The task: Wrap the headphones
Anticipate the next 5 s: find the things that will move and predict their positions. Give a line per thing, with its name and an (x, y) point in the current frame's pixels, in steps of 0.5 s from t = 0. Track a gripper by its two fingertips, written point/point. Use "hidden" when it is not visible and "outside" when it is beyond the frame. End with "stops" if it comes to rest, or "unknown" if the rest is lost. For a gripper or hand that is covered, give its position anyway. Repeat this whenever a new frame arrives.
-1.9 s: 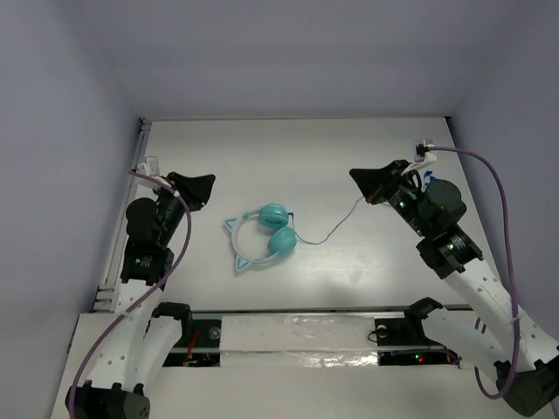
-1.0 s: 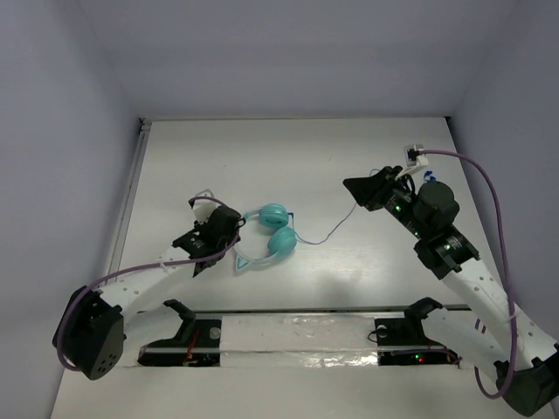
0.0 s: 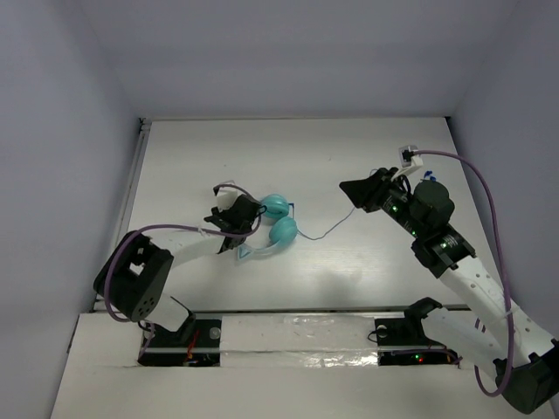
teal cat-ear headphones: (267, 225) (268, 225) (270, 224) (272, 166) (266, 185) (264, 169) (252, 133) (246, 111) (244, 94) (248, 112) (255, 133)
thin blue cable with earbuds: (372, 201) (372, 201) (373, 201) (382, 187) (380, 200) (376, 193) (367, 186) (361, 180) (357, 175) (356, 187) (355, 202)
robot's left gripper: (228, 228)/(240, 225) (233, 233)/(243, 231) (237, 231)/(240, 230) (233, 163)/(237, 163) (233, 175)/(237, 176) (231, 159)/(235, 160) (218, 127)/(221, 127) (216, 110)/(219, 109) (215, 96)/(218, 95) (212, 109)/(215, 107) (226, 150)/(229, 147)
robot's right gripper: (340, 183)/(345, 182) (340, 184)/(345, 184) (342, 185)/(342, 185) (317, 194)/(324, 189) (311, 201)/(322, 190) (302, 209)/(308, 201) (308, 200)/(314, 195) (297, 204)/(307, 197) (296, 199)/(304, 194) (293, 207)/(293, 207) (282, 221)/(282, 221)

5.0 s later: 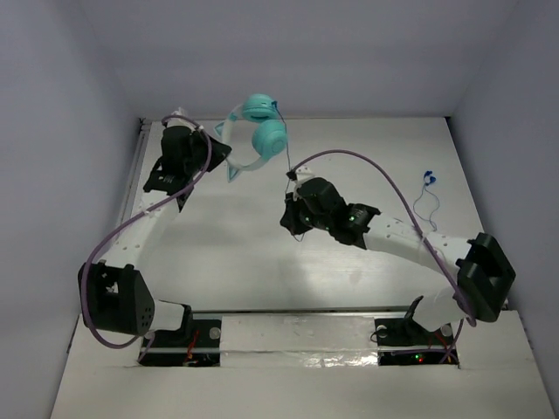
teal cat-ear headphones: (255, 134) (272, 165) (281, 198) (283, 208) (285, 220) (290, 225) (288, 200) (285, 169) (283, 159) (280, 153) (279, 147)
thin blue cable with earbuds: (355, 202) (343, 209) (340, 214) (341, 215) (343, 221) (340, 225) (341, 213) (343, 197) (342, 190) (340, 185) (338, 182)
robot's left gripper: (226, 150)/(229, 147) (238, 173)/(241, 172) (254, 194)/(258, 194) (256, 200)/(260, 200) (259, 207)/(263, 208) (269, 209)/(271, 211) (258, 185)/(262, 186) (251, 151)/(255, 152) (250, 145)/(254, 146) (245, 142)/(250, 143) (242, 130)/(246, 130)
robot's right gripper: (282, 221)/(282, 221) (278, 219)/(278, 219) (284, 198)/(284, 198) (304, 189)/(304, 189) (321, 191)/(322, 190) (333, 185)/(334, 185) (350, 187)/(350, 187) (313, 210)/(329, 206) (312, 203)/(331, 202) (314, 196)/(333, 194) (312, 199)/(312, 199)

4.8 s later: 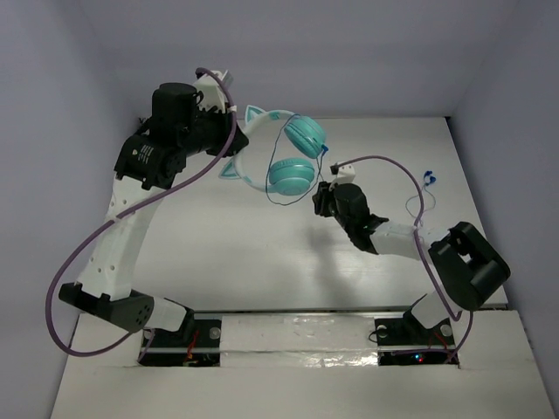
teal cat-ear headphones: (279, 151) (280, 142) (272, 120) (268, 113) (259, 137) (280, 154) (285, 176) (292, 198) (296, 224) (299, 232) (298, 216)
thin blue cable with earbuds: (339, 183) (336, 181) (326, 172) (321, 170) (317, 184) (316, 193) (321, 200) (327, 212) (328, 222) (326, 229) (323, 222)
robot's left gripper: (244, 138)/(248, 139) (248, 129)/(252, 130) (241, 118)/(244, 118) (233, 122)/(237, 120) (225, 149)/(228, 148) (244, 162)/(247, 160) (247, 179)/(251, 178) (263, 196)/(267, 196) (267, 210)/(271, 211) (277, 214)/(280, 216) (280, 203)/(282, 205)
robot's right gripper: (314, 196)/(323, 194) (307, 204)/(307, 204) (288, 221)/(288, 221) (281, 234)/(281, 234) (278, 235)/(278, 235) (260, 235)/(263, 232) (269, 214)/(273, 209) (283, 200)/(289, 196) (316, 167)/(325, 167) (317, 169)/(328, 169) (328, 181)/(335, 181)

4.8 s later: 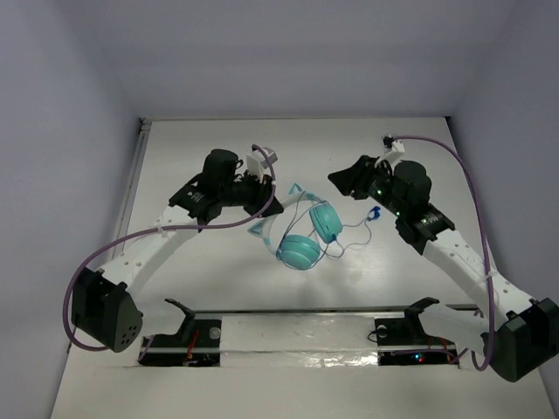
teal cat-ear headphones: (300, 230) (294, 195) (287, 183) (281, 177) (280, 177) (278, 176) (275, 175) (274, 177) (285, 201) (293, 212) (288, 181)
thin blue cable with earbuds: (324, 230) (321, 211) (313, 199) (305, 191) (304, 191) (303, 190) (303, 189) (309, 182) (320, 183) (324, 184) (313, 170)
robot's left gripper: (281, 207)/(283, 209) (270, 185)/(273, 186) (253, 155)/(257, 157) (248, 164)/(252, 165) (247, 161)/(251, 162) (246, 162)/(250, 163) (241, 159)/(245, 160) (239, 164)/(243, 165) (258, 183)/(261, 184) (268, 191)/(272, 193) (254, 171)/(258, 173)
robot's right gripper: (328, 175)/(336, 175) (332, 199)/(332, 199) (309, 218)/(322, 215) (295, 211)/(309, 207) (285, 211)/(296, 208) (292, 207)/(292, 207) (311, 204)/(311, 204) (345, 172)/(345, 172) (368, 136)/(368, 136) (388, 109)/(388, 109) (373, 153)/(373, 153)

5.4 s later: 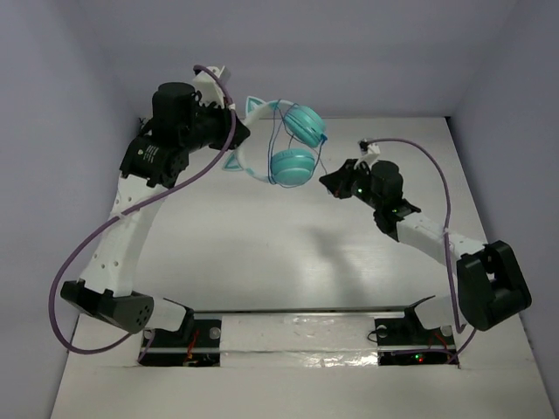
teal cat-ear headphones: (280, 144) (276, 128) (276, 141) (283, 161) (282, 171) (285, 197) (293, 220) (302, 235) (307, 212) (306, 197) (307, 200)
thin blue cable with earbuds: (300, 155) (291, 151) (288, 162) (291, 179) (288, 190) (292, 205) (300, 220) (309, 229) (317, 210) (316, 196) (319, 201)
robot's left gripper: (246, 130)/(250, 131) (239, 123)/(243, 122) (236, 145)/(240, 144) (244, 161)/(248, 160) (247, 171)/(251, 171) (251, 196)/(255, 196) (260, 220)/(264, 220) (267, 225)/(271, 225) (274, 192)/(278, 193) (272, 177)/(277, 179) (276, 179)/(280, 181)
robot's right gripper: (320, 179)/(320, 179) (292, 211)/(292, 211) (284, 221)/(284, 221) (282, 219)/(281, 218) (292, 215)/(289, 213) (296, 176)/(295, 175) (304, 147)/(304, 148) (315, 151)/(315, 151) (342, 159)/(346, 159) (333, 182)/(340, 177) (313, 209)/(316, 196)

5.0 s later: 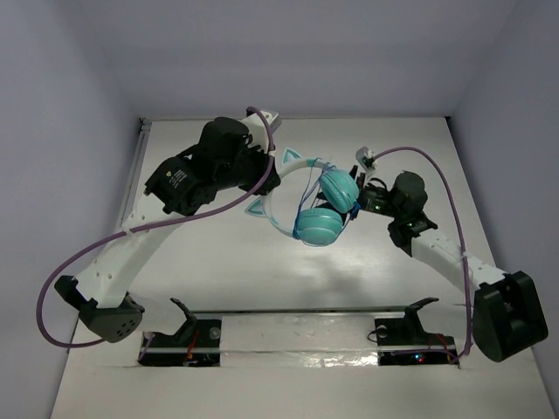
teal cat-ear headphones: (307, 200) (307, 200) (306, 195) (306, 195) (306, 197) (304, 199) (304, 192) (310, 164) (304, 163) (295, 184) (289, 195)
thin blue cable with earbuds: (319, 201) (320, 200) (319, 196) (318, 195) (318, 197) (317, 198) (317, 192) (318, 168) (308, 172) (298, 192) (293, 202)
robot's left gripper: (276, 179)/(280, 181) (276, 179)/(280, 181) (276, 174)/(280, 175) (277, 174)/(281, 176) (278, 175)/(282, 177) (271, 175)/(275, 177) (275, 174)/(279, 176) (274, 151)/(278, 151) (266, 164)/(270, 163) (262, 187)/(266, 186) (260, 197)/(263, 196)
robot's right gripper: (313, 209)/(316, 196) (328, 182)/(328, 182) (327, 200)/(337, 188) (310, 201)/(320, 189) (314, 191)/(314, 191) (332, 171)/(332, 171) (324, 177)/(324, 177) (307, 195)/(307, 195) (298, 206)/(298, 206) (286, 228)/(286, 228) (281, 226)/(282, 227)

